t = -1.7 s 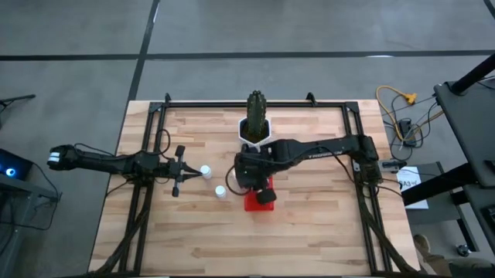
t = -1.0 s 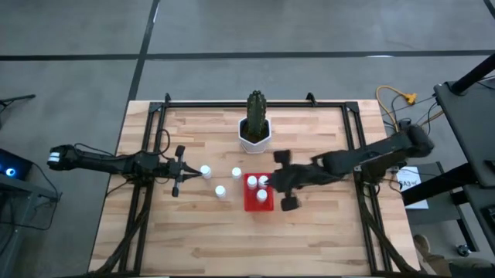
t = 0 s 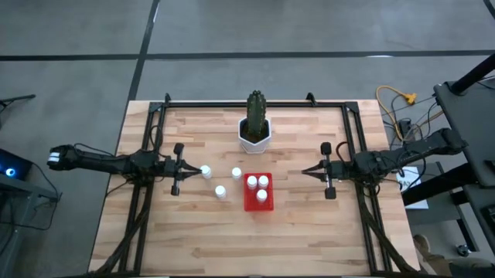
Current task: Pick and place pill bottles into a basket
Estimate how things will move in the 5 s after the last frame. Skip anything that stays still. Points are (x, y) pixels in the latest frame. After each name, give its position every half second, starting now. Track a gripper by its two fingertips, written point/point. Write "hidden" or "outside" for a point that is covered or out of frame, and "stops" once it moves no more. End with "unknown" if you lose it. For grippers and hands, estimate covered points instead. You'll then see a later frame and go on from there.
robot's left gripper: (202, 171)/(202, 172) (202, 170)/(202, 171) (203, 171)/(203, 171) (204, 170)/(204, 170) (212, 164)/(211, 175) (230, 173)/(228, 186) (237, 172)/(234, 185) (238, 168)/(235, 183) (235, 158)/(233, 175) (238, 162)/(237, 178) (240, 166)/(238, 182)
robot's right gripper: (301, 172)/(301, 172) (307, 172)/(307, 172) (312, 170)/(312, 170) stops

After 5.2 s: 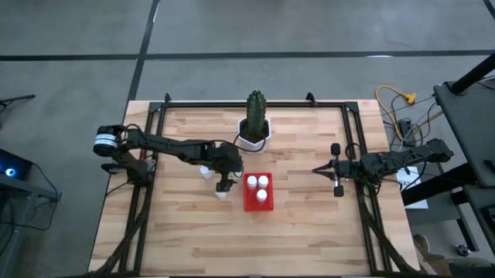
white pill bottle: (237, 174) (237, 174) (237, 174) (237, 174) (238, 174) (242, 175) (245, 176) (249, 186) (251, 194) stops
robot's left gripper: (242, 166)/(240, 181) (243, 166)/(241, 181) (242, 163)/(241, 179) (242, 166)/(241, 181) (243, 166)/(241, 181) (243, 171)/(242, 177) (247, 164)/(246, 172) (255, 182)/(253, 190) (258, 190)/(255, 197) stops

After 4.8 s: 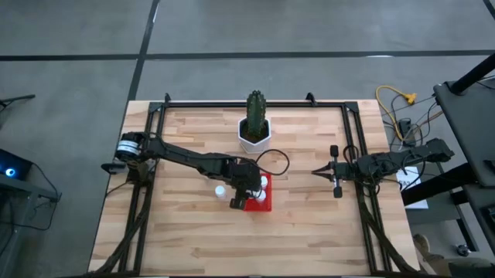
robot's left gripper: (257, 188)/(256, 195) (258, 186)/(256, 193) (260, 184)/(257, 195) (260, 183)/(257, 196) (264, 197)/(260, 209) (263, 204)/(262, 205) (263, 206)/(263, 206) (265, 203)/(265, 203) stops

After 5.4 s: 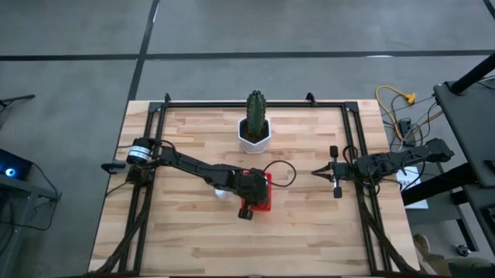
robot's left gripper: (267, 202)/(267, 202) (267, 202)/(267, 202) (268, 204)/(268, 204) (256, 195)/(256, 195) (239, 187)/(239, 187) (235, 186)/(235, 186) (232, 186)/(232, 186) stops
robot's right gripper: (311, 173)/(311, 173) (311, 173)/(311, 173) (311, 173)/(311, 173) (312, 179)/(312, 179) (304, 182)/(304, 182) (280, 195)/(280, 195) (262, 214)/(262, 214) (261, 211)/(261, 211) (263, 205)/(263, 205) stops

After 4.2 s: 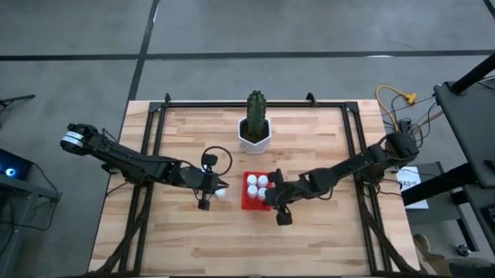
robot's right gripper: (263, 204)/(263, 204) (263, 203)/(263, 203) (263, 203)/(263, 203) (264, 200)/(264, 200) (266, 205)/(266, 205) (264, 205)/(264, 205) (261, 207)/(261, 207) (263, 202)/(263, 202) (263, 200)/(263, 200) (263, 205)/(263, 205) (262, 192)/(262, 192)

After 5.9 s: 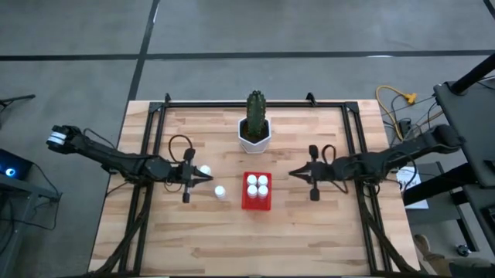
robot's left gripper: (213, 177)/(213, 177) (214, 178)/(214, 178) (213, 170)/(213, 172) (208, 164)/(210, 179) (207, 162)/(209, 178) (206, 160)/(209, 175) (208, 161)/(209, 176) (207, 162)/(208, 177) (209, 164)/(210, 178) stops

